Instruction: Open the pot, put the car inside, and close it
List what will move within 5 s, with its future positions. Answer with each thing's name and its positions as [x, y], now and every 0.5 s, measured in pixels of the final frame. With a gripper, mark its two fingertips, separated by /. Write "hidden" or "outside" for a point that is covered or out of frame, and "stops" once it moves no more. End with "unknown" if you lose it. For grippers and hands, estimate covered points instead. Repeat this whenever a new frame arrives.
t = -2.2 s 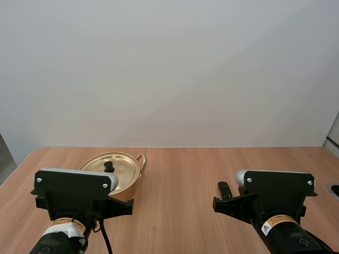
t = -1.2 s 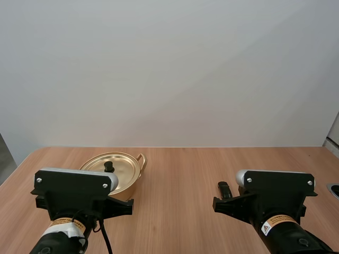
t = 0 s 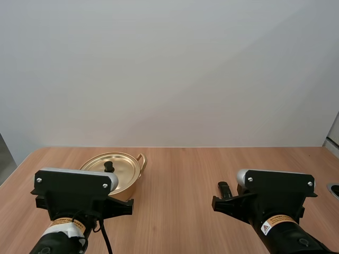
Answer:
robot's left gripper: [101, 179]/[101, 179] [94, 141]/[94, 141] [77, 119]/[77, 119] [83, 116]/[83, 116] [106, 136]/[106, 136] [109, 136]/[109, 136] [104, 146]/[118, 150] [95, 157]/[118, 163] [97, 159]/[119, 165] [101, 160]/[115, 164] [101, 160]/[115, 164]
robot's right gripper: [242, 185]/[242, 185] [246, 164]/[246, 164] [268, 94]/[268, 94] [270, 81]/[270, 81] [247, 136]/[247, 136] [243, 156]/[243, 156] stops

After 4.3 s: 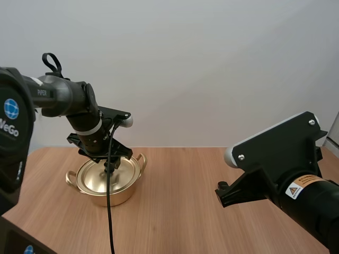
gold pot lid with black knob: [109, 173] [109, 173] [109, 173] [109, 162] [107, 104] [92, 40] [78, 20] [65, 0] [35, 0] [25, 0] [28, 0]
robot's left gripper: [99, 159]/[117, 164] [101, 160]/[115, 164] [102, 164]/[115, 168] [104, 163]/[113, 166] [104, 93]/[114, 95] [72, 23]/[88, 25] outside outside outside outside outside
robot's right gripper: [242, 156]/[242, 156] [242, 156]/[242, 156] [243, 156]/[243, 156] [243, 156]/[243, 156] [242, 155]/[242, 155] [245, 148]/[245, 148] [249, 135]/[249, 135] [241, 135]/[241, 135] [236, 148]/[236, 148] [226, 160]/[240, 156] [214, 168]/[235, 165]

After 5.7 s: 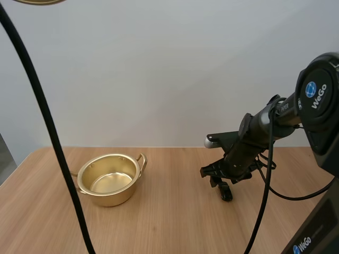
black toy car: [225, 191] [219, 170] [213, 149] [208, 128] [151, 127] [116, 139] [112, 168] [114, 170] [115, 173] [115, 177] [112, 181]
robot's right gripper: [211, 182]/[232, 179] [211, 188]/[231, 186] [216, 186]/[226, 183] [199, 126]/[209, 123] [134, 106]/[144, 103] [96, 150]/[105, 143] [101, 168]/[109, 162] [104, 172]/[111, 164] [104, 173]/[110, 165] [104, 177]/[113, 166] [100, 174]/[114, 158]

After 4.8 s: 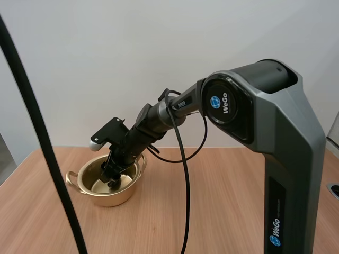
robot's right gripper: [103, 178]/[117, 162] [99, 152]/[114, 136] [118, 126]/[136, 108] [181, 79]/[206, 64] [226, 68]/[260, 58] [237, 106]/[238, 106] [255, 106]/[255, 106] [259, 125]/[259, 125] [259, 114]/[259, 114] [273, 102]/[273, 102] [276, 97]/[276, 97]

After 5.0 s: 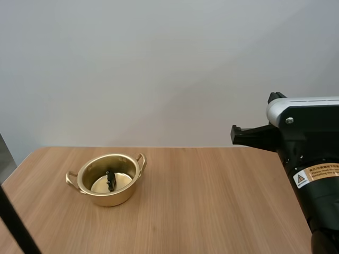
gold pot lid with black knob: hidden hidden hidden [78, 42] [92, 101] [100, 134] [107, 162] [109, 166] [109, 171] stops
robot's left gripper: outside outside outside [60, 41]/[81, 43] [91, 106]/[104, 109] [101, 139]/[112, 142] [103, 155]/[112, 158] [105, 157]/[114, 160] [98, 157]/[121, 162] [88, 117]/[116, 119] [79, 121]/[113, 121]
robot's right gripper: [276, 97]/[276, 97] [255, 146]/[255, 146] [247, 184]/[247, 184] stops

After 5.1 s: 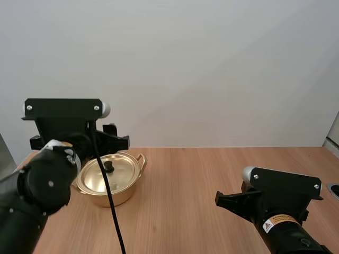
robot's left gripper: [78, 128]/[112, 128] [87, 148]/[95, 149] [100, 159]/[100, 159] [107, 177]/[107, 177] [107, 178]/[107, 178] [97, 176]/[97, 176] [107, 178]/[107, 178] [105, 180]/[105, 180] [107, 179]/[107, 179] stops

